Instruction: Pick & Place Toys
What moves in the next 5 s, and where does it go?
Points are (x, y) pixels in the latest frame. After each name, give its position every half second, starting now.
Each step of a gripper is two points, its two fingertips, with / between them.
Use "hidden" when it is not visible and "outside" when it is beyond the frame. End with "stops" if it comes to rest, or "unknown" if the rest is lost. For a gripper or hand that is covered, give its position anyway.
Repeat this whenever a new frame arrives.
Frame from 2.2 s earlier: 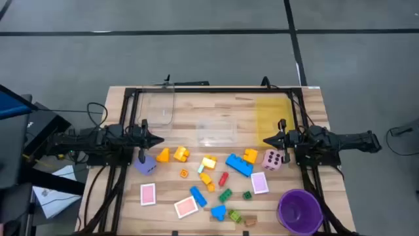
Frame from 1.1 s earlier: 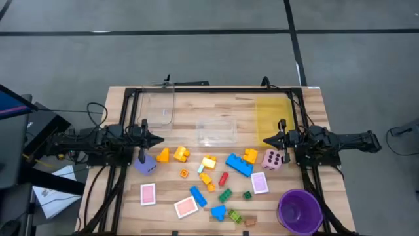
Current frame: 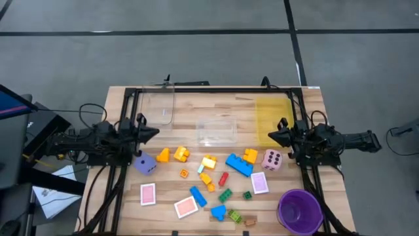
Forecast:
robot's left gripper: (160, 130)/(160, 130) (149, 116)/(149, 128) (147, 112)/(149, 134) (162, 115)/(167, 137) (162, 114)/(168, 136) (160, 111)/(168, 132) (160, 108)/(168, 129) (159, 108)/(168, 129) (156, 106)/(165, 128) stops
robot's right gripper: (267, 135)/(267, 134) (277, 133)/(274, 124) (279, 135)/(276, 122) (268, 137)/(268, 124) (276, 150)/(271, 138) (276, 159)/(268, 149) (278, 159)/(269, 150) (274, 168)/(265, 158) (270, 148)/(278, 139) (265, 160)/(275, 154) (228, 166)/(236, 162)

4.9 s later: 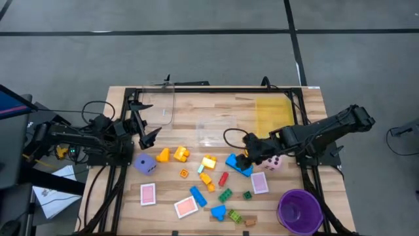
robot's right gripper: (234, 165)/(243, 162) (217, 163)/(223, 162) (219, 163)/(227, 166) (219, 163)/(226, 167) (218, 160)/(225, 164) (220, 163)/(229, 170) (218, 168)/(228, 174) (220, 172)/(227, 176) (223, 175)/(222, 174) (216, 163)/(216, 160) (245, 191)/(241, 174)

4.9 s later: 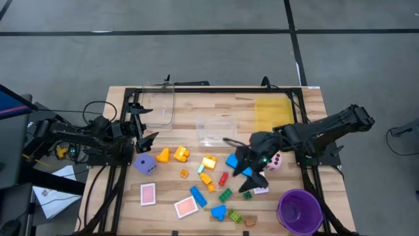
pink foam die: (272, 160) hidden (272, 160) (272, 160) (272, 160) (272, 160) (272, 160) (272, 160) (273, 159) (273, 159) (270, 169)
robot's right gripper: (241, 193)/(235, 178) (262, 180)/(267, 162) (258, 178)/(264, 160) (256, 170)/(269, 157) (262, 176)/(271, 160) (269, 166)/(277, 150) (271, 164)/(278, 148) (272, 165)/(276, 148) (272, 164)/(278, 147) (270, 166)/(276, 149) (269, 178)/(274, 161)

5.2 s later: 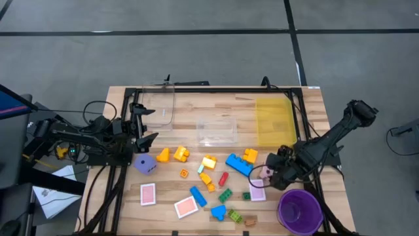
pink foam die: (268, 172) (268, 172) (269, 173) (269, 173) (270, 173) (269, 173) (260, 166) (242, 152) (231, 143) (230, 147) (229, 147)
robot's left gripper: (156, 111)/(159, 133) (156, 111)/(159, 133) (156, 111)/(159, 133) (156, 111)/(159, 133) (156, 111)/(159, 133) (156, 111)/(159, 133) (159, 113)/(164, 135) (184, 125)/(190, 144) (213, 140)/(215, 158) (217, 144)/(222, 159) (221, 142)/(225, 159)
robot's right gripper: (269, 176)/(274, 160) (268, 175)/(273, 159) (270, 178)/(275, 162) (270, 176)/(273, 159) (270, 176)/(273, 159) (269, 174)/(273, 161) (261, 174)/(265, 161) (240, 154)/(245, 141) (234, 150)/(238, 136) (234, 153)/(236, 138) (232, 152)/(234, 136)

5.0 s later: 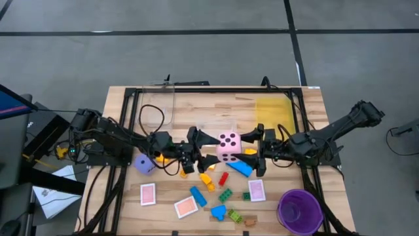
pink foam die: (229, 147) (223, 145) (220, 140) (205, 127) (183, 112) (170, 97) (161, 87) (159, 93) (157, 97) stops
robot's left gripper: (221, 142)/(225, 159) (222, 141)/(225, 157) (221, 138)/(224, 152) (206, 120)/(211, 134) (175, 106)/(186, 120) (163, 75)/(177, 81) (156, 82)/(169, 86) (152, 91)/(166, 93) (151, 96)/(164, 97) (152, 92)/(167, 93) (152, 90)/(166, 93)
robot's right gripper: (232, 152)/(234, 136) (225, 151)/(227, 136) (227, 155)/(227, 136) (244, 152)/(249, 131) (255, 145)/(264, 127) (258, 143)/(267, 125) (259, 147)/(267, 128) stops

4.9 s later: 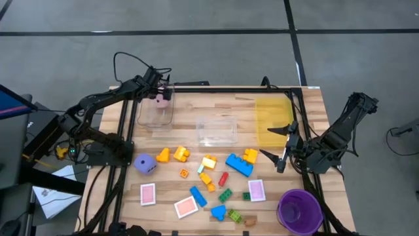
purple foam die: (145, 164) (145, 164) (145, 164) (145, 164) (145, 164) (145, 164) hidden hidden hidden hidden (167, 148)
robot's left gripper: (152, 90)/(166, 93) (151, 84)/(166, 88) (173, 104)/(176, 119) (185, 121)/(185, 142) (157, 145)/(160, 163) (145, 156)/(143, 175) (143, 155)/(133, 171) (146, 152)/(137, 168) (149, 154)/(141, 170) (149, 156)/(144, 171) (163, 124)/(166, 139)

